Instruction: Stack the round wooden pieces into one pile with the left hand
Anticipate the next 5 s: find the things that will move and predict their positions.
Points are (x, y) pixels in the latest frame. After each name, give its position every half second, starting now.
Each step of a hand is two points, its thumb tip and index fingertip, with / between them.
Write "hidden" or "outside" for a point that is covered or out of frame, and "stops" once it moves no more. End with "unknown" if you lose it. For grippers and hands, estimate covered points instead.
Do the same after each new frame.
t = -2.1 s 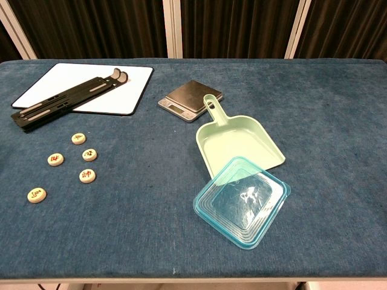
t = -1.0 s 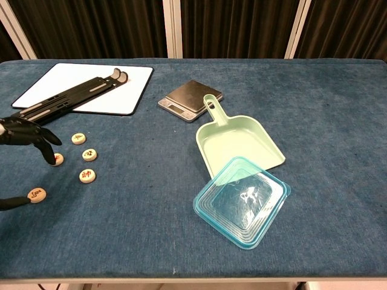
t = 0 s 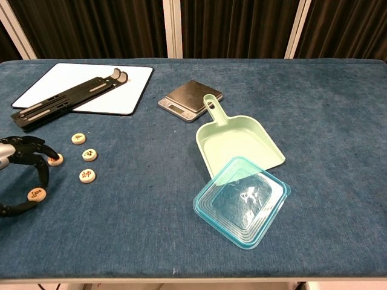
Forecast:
round wooden piece with dark character: (37, 195) (39, 172) (50, 154) stops
round wooden piece with dark character: (90, 155) (90, 155) (90, 155) (90, 155) (90, 155) (90, 155) (90, 155) (90, 155) (90, 155) (89, 154) (70, 150)
black and silver robot hand: (36, 204)/(45, 185) (39, 180)/(45, 163) (52, 161)/(55, 146) (55, 160)/(58, 147) (54, 161)/(57, 148) (53, 161)/(59, 147) (59, 156)/(66, 141) (78, 149)/(84, 134) (89, 158)/(93, 143) (88, 160)/(92, 147) (71, 156)/(73, 143)

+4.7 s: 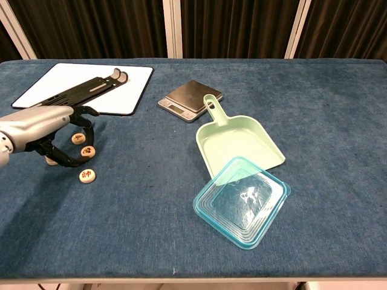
round wooden piece with dark character: (88, 152) (59, 148) (51, 149) stops
round wooden piece with dark character: (79, 139) (79, 139) (79, 139) (79, 139) (79, 139) (79, 139) (79, 139) (79, 138) (79, 137) (72, 120) (58, 131)
black and silver robot hand: (88, 158)/(90, 146) (59, 155)/(61, 142) (52, 156)/(53, 143) (51, 157)/(52, 144) (59, 143)/(62, 129) (69, 131)/(73, 115) (77, 141)/(81, 122) (80, 144)/(82, 130) (78, 144)/(79, 131) (72, 127)/(71, 114) (58, 138)/(58, 125)

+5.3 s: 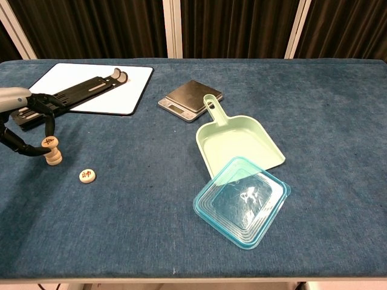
round wooden piece with red character: (87, 176) (87, 176) (87, 176) (87, 176) (87, 176) (87, 176) (87, 176) (87, 176) (86, 172) (77, 153) (49, 134)
black and silver robot hand: (50, 150)/(50, 136) (48, 153)/(48, 140) (46, 153)/(47, 140) (46, 153)/(49, 140) (44, 152)/(48, 139) (71, 156)/(77, 141) (87, 178)/(95, 159) (84, 183)/(92, 167) (82, 179)/(89, 165) (72, 160)/(77, 146) (45, 141)/(48, 127)

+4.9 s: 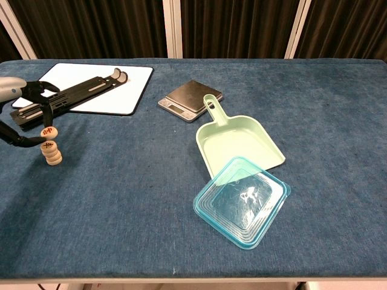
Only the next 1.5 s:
round wooden piece with red character: (49, 133) (48, 138) (47, 141) (48, 144)
black and silver robot hand: (45, 140)/(48, 126) (44, 144)/(47, 132) (44, 146)/(45, 134) (43, 148)/(46, 136)

